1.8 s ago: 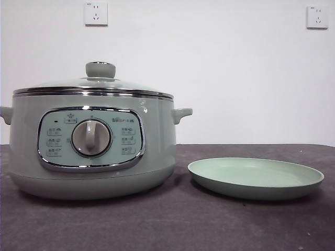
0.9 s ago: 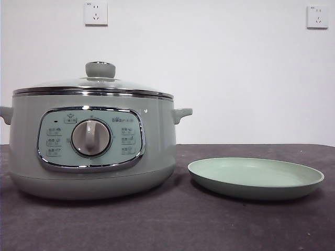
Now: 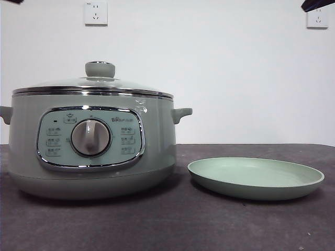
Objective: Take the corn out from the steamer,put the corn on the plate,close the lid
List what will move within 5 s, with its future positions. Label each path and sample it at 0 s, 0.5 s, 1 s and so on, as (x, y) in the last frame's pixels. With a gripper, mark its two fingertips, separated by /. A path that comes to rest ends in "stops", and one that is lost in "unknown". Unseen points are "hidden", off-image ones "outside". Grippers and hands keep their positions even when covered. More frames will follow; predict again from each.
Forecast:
glass steamer lid: (94, 84) (94, 84) (94, 84) (90, 79) (77, 60) hidden hidden hidden hidden (30, 1) (42, 4)
yellow corn cob: hidden hidden hidden hidden hidden hidden hidden hidden (140, 86) (222, 41) (277, 67)
left gripper: (21, 3)/(37, 0) (52, 29)/(77, 18) (78, 56)/(111, 41) (84, 70)/(111, 67) (72, 48)/(96, 45) outside outside outside outside outside outside
right gripper: (285, 0)/(303, 9) (284, 0)/(312, 29) (284, 1)/(320, 46) (276, 4)/(314, 47) (216, 12)/(254, 51) (116, 63)/(162, 84) (88, 113)/(132, 120) (101, 133)/(126, 133) (131, 88)/(149, 83) (217, 47)/(238, 34) (271, 75)/(290, 61)

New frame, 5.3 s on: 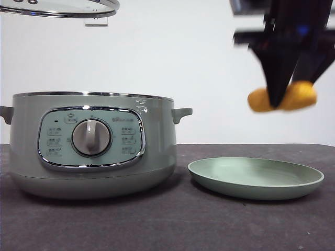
glass steamer lid: (45, 3) (50, 3) (50, 3) (54, 11) (73, 40) (94, 80) (95, 85) stops
yellow corn cob: (283, 97) (253, 131) (260, 170) stops
left gripper: outside outside outside outside (63, 26)/(91, 22) (89, 72)/(116, 71) (90, 77)/(116, 75) outside outside outside outside
right gripper: (275, 108)/(297, 95) (245, 139)/(268, 132) (253, 182)/(274, 170) (244, 163)/(286, 158) (250, 102)/(296, 105) (270, 76)/(317, 81) (275, 70)/(322, 75) (284, 36)/(324, 44) (308, 17)/(334, 30) (330, 52)/(334, 68) outside

